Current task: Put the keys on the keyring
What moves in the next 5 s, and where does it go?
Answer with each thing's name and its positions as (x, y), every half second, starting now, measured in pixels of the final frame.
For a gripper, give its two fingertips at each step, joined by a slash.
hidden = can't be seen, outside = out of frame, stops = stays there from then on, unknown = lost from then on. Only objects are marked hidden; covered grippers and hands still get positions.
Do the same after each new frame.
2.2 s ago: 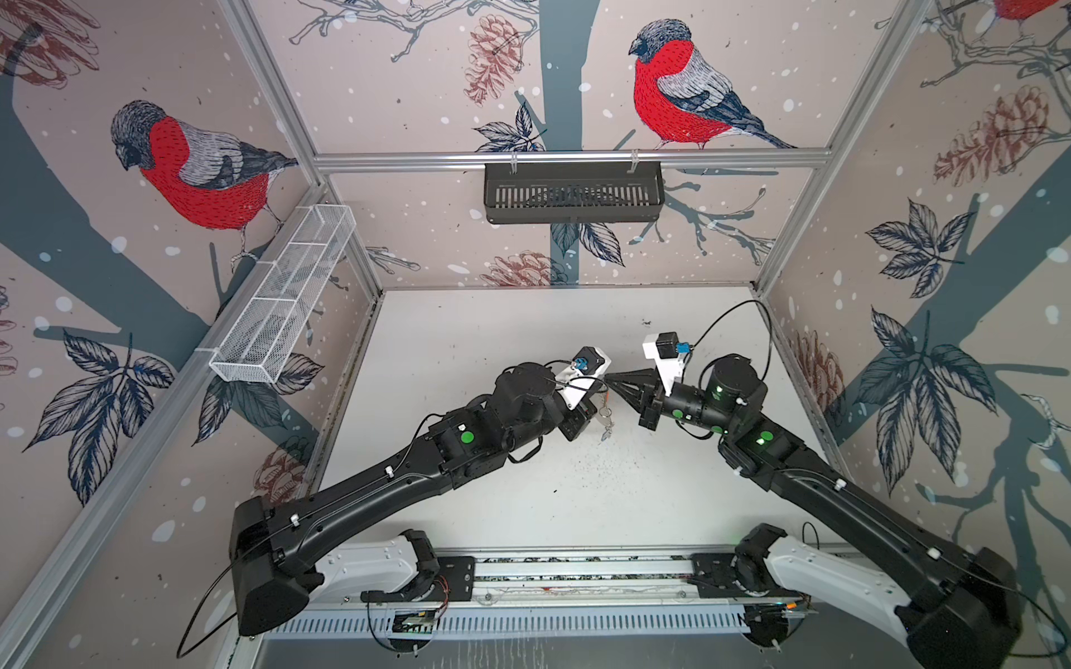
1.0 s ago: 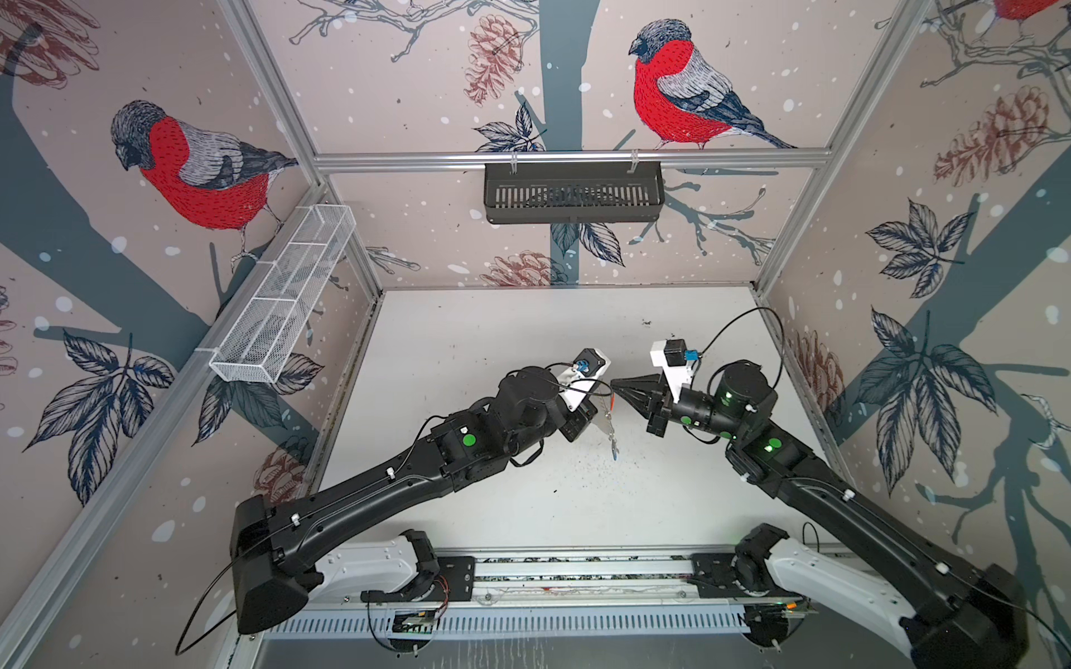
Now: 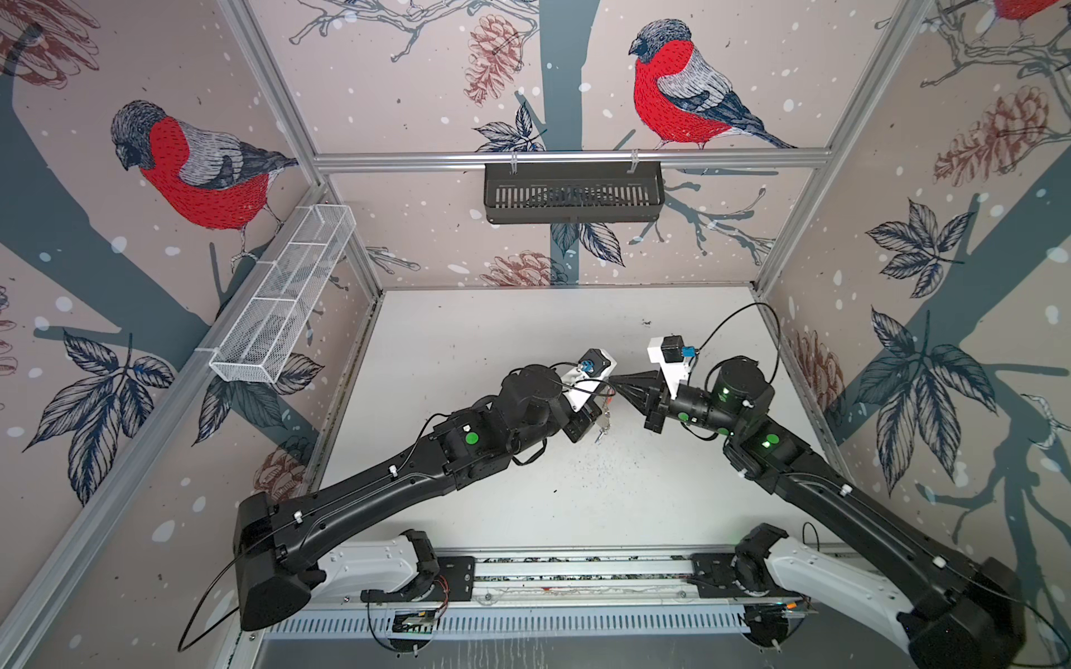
metal key holder with rings: (602, 410) (609, 413) (611, 413) (602, 410) (599, 416) (596, 416) (594, 415) (596, 414) (599, 401) (606, 397) (608, 388)

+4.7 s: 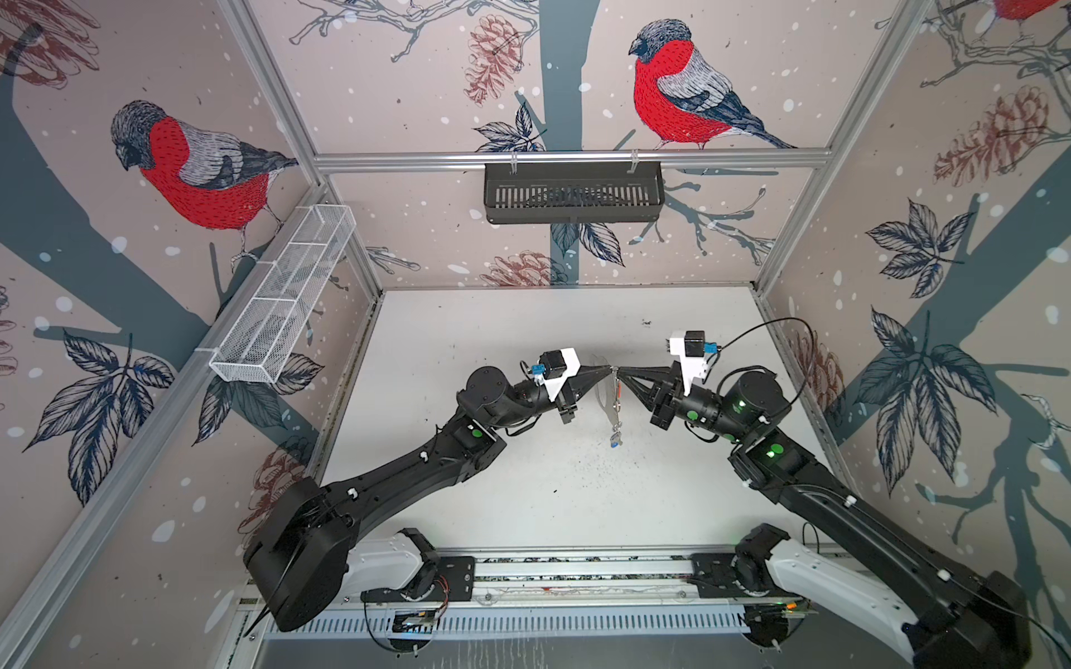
metal key holder with rings: (609, 398) (607, 381) (599, 381) (601, 384) (604, 386) (604, 388) (592, 387) (585, 382) (582, 372) stops
key with red tag: (619, 388) (618, 386) (611, 383) (610, 384) (610, 385) (608, 386) (600, 384) (595, 379) (592, 368) stops
key with blue tag: (616, 438) (597, 423) (602, 428) (601, 430) (599, 432) (596, 434) (592, 435) (590, 431) (591, 417) stops
robot's left gripper: (611, 369)/(612, 370) (607, 364)/(607, 365) (603, 364)/(604, 365) (603, 367)/(603, 368) (605, 372)/(605, 373) (605, 373)/(605, 374) (601, 374)/(601, 375) (586, 355)/(586, 356) (584, 343)/(584, 343) (589, 347)/(589, 348) (594, 352)/(594, 352)
robot's right gripper: (619, 372)/(619, 372) (613, 381)/(620, 372) (630, 370)/(637, 361) (620, 379)/(624, 367) (615, 376)/(617, 373) (612, 379)/(612, 379) (612, 386)/(616, 374) (609, 383)/(617, 373) (597, 378)/(612, 366) (587, 373)/(602, 360) (594, 364)/(604, 355)

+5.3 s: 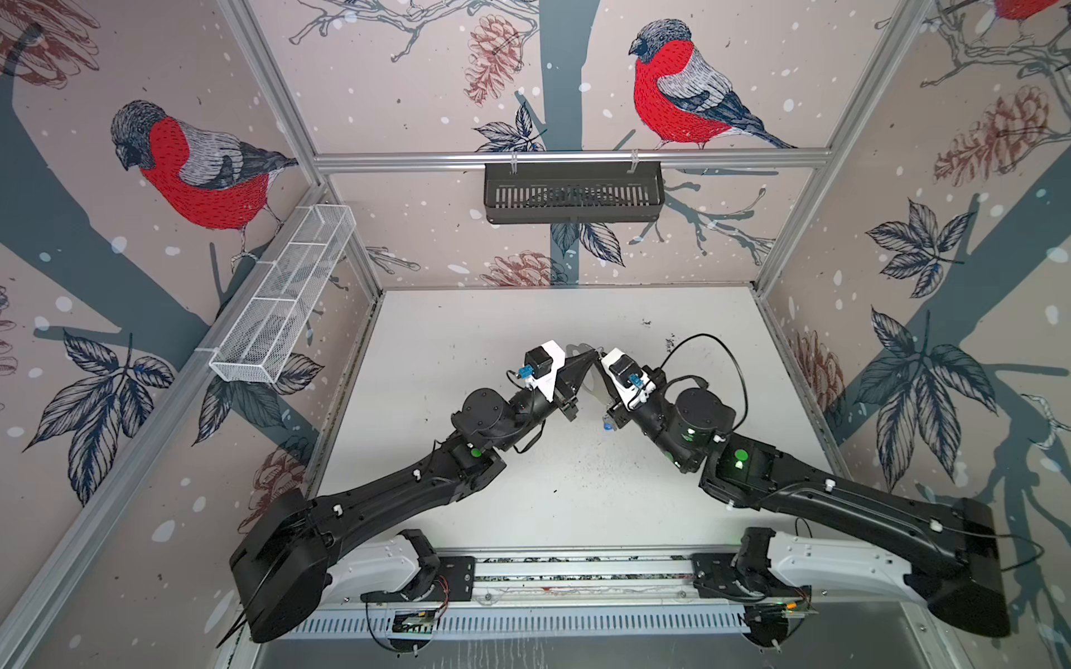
metal key holder with rings: (587, 371) (594, 368) (595, 369) (598, 371) (601, 374) (595, 377) (583, 380) (572, 385) (566, 386) (582, 383) (582, 396)
key with blue tag: (609, 423) (614, 413) (614, 413) (612, 412) (611, 412) (611, 415) (587, 428) (587, 430) (564, 438) (582, 433) (574, 452)
robot's left gripper: (596, 352)/(596, 352) (596, 352)/(596, 352) (596, 352)/(596, 353) (596, 353)/(597, 354) (597, 354)/(597, 354) (595, 356)/(595, 357) (594, 357)/(595, 357) (593, 358)/(593, 358) (589, 357)/(589, 358) (587, 365)/(588, 366) (587, 376)/(587, 377)

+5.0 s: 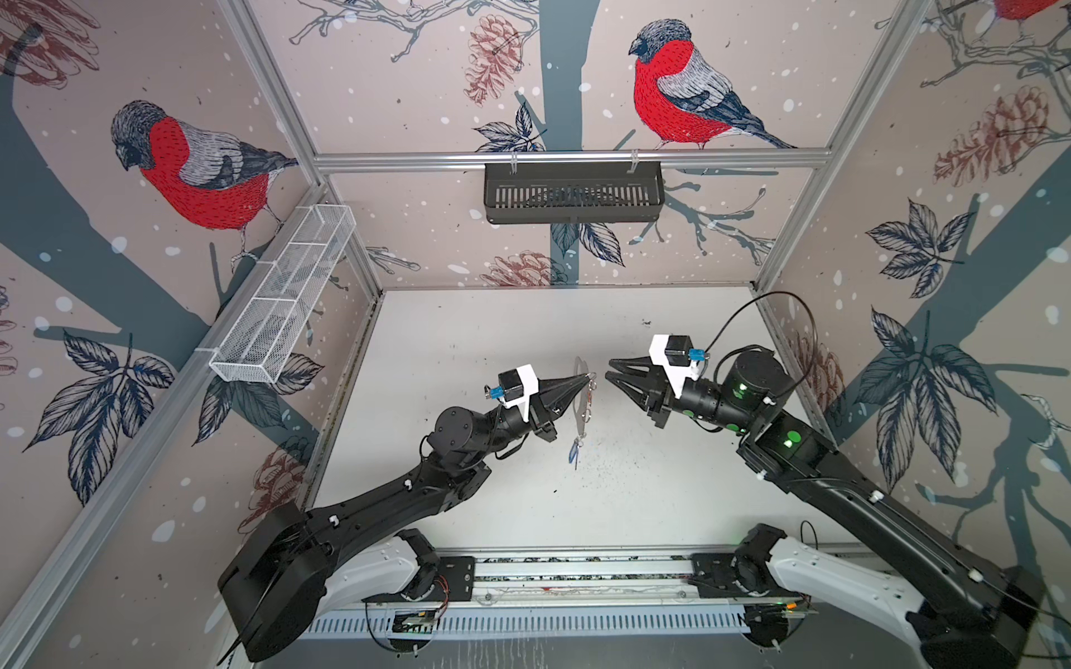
key with blue tag: (574, 452) (576, 460) (582, 455) (582, 453) (579, 456) (578, 457) (585, 455) (574, 437) (566, 428) (572, 430) (576, 426)
robot's left gripper: (587, 376)/(587, 377) (590, 384)/(590, 385) (590, 385)/(590, 386) (593, 386)/(593, 386) (595, 388)/(595, 389) (598, 387)/(599, 388) (598, 384)/(601, 393) (582, 370)/(587, 380) (576, 357)/(579, 365) (571, 357)/(574, 368) (584, 365)/(586, 375)
robot's right gripper: (607, 374)/(611, 363) (599, 385)/(601, 376) (597, 391)/(599, 383) (597, 392)/(598, 384) (598, 392)/(599, 385) (600, 389)/(600, 388) (602, 389)/(602, 388) (595, 376)/(595, 375) (580, 364)/(580, 364) (588, 370)/(589, 369) (589, 374)/(589, 373)

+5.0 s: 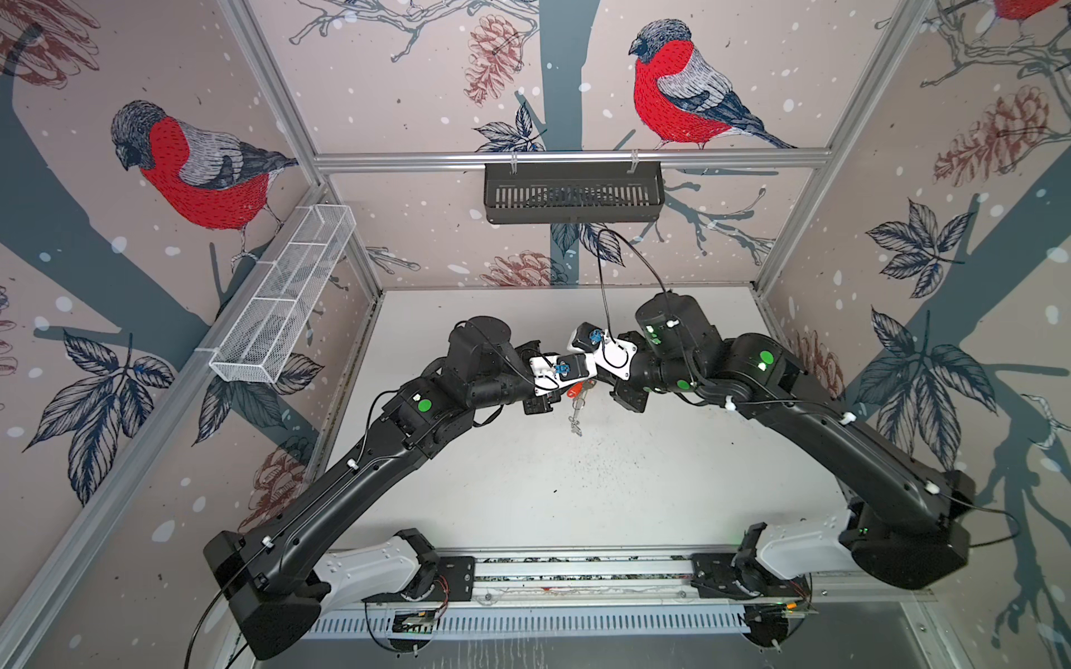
key with red tag: (576, 390) (586, 395) (593, 395) (596, 394) (593, 377) (586, 358) (586, 356) hidden hidden hidden hidden
key with blue tag: (576, 426) (574, 443) (584, 442) (584, 436) (586, 422) (587, 406) (583, 408) (591, 415) stops
robot's left gripper: (584, 365)/(586, 375) (588, 370)/(588, 371) (593, 370)/(594, 374) (594, 373)/(595, 374) (589, 361)/(589, 362) (577, 333)/(578, 334) (586, 344)/(586, 344) stops
robot's right gripper: (589, 374)/(589, 373) (592, 378)/(592, 377) (596, 377)/(596, 377) (597, 380)/(597, 380) (592, 377)/(599, 364) (597, 367)/(607, 357) (579, 361)/(591, 349) stops

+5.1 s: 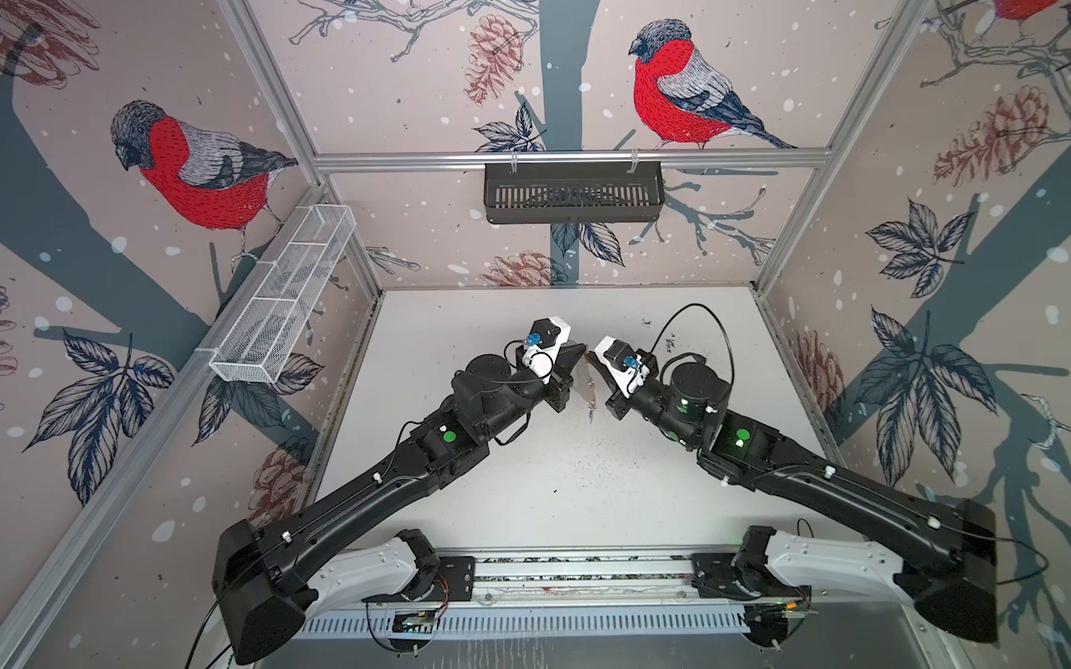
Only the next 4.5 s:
metal key holder with rings: (582, 378) (582, 383) (576, 389) (568, 392) (559, 393) (563, 394) (579, 390) (580, 391) (583, 395) (586, 400)
key with blue tag: (591, 413) (591, 415) (584, 425) (570, 437) (551, 450) (570, 445) (589, 427) (565, 438) (569, 443) (574, 448)
robot's left gripper: (585, 347)/(585, 348) (583, 351)/(584, 352) (583, 358)/(583, 359) (576, 365)/(576, 365) (576, 362)/(576, 363) (575, 370)/(575, 371) (578, 370)/(578, 371) (583, 373)/(583, 374) (586, 377)/(587, 378) (591, 381)/(591, 382)
robot's right gripper: (590, 355)/(590, 355) (585, 365)/(585, 364) (588, 368)/(588, 368) (583, 371)/(583, 371) (576, 376)/(576, 376) (573, 385)/(575, 379) (597, 381)/(605, 363) (600, 370)/(604, 360) (594, 385)/(596, 375) (595, 386)/(596, 378)

